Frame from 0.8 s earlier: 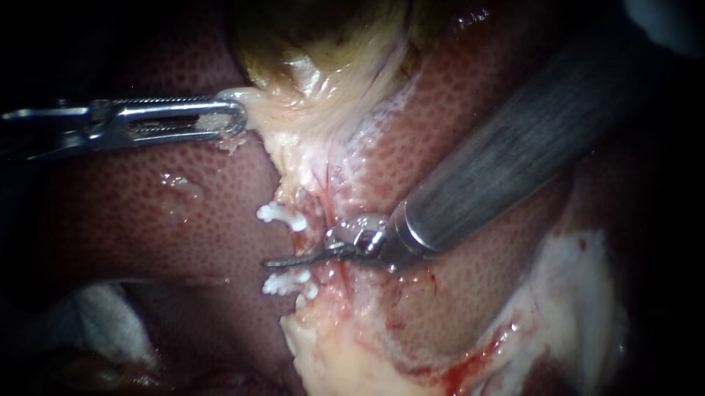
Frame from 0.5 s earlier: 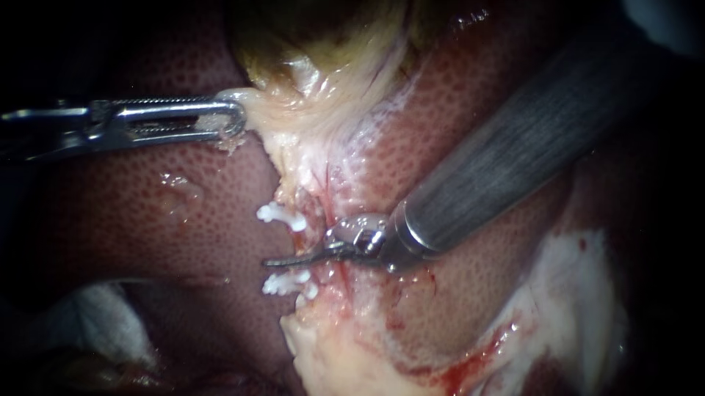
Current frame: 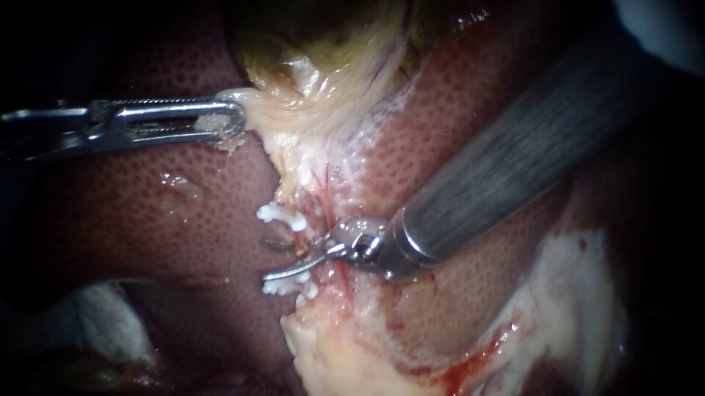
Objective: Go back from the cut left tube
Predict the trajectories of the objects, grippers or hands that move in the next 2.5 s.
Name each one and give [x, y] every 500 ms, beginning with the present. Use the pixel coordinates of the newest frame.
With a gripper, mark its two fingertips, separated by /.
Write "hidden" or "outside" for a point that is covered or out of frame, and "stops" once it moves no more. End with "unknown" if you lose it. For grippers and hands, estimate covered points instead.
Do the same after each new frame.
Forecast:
green gallbladder with pale neck: [319, 64] [319, 64] [319, 64] [319, 64] [319, 64] [329, 75]
left gripper (forceps): [245, 119]/[240, 107] [245, 119]/[240, 107] [245, 119]/[240, 107] [245, 119]/[240, 107] [247, 120]/[242, 108] [273, 141]/[268, 129]
right gripper (scissors): [262, 242]/[262, 278] [272, 250]/[272, 287] [330, 237]/[333, 279] [400, 218]/[405, 268] [431, 196]/[436, 250] [432, 195]/[437, 249]

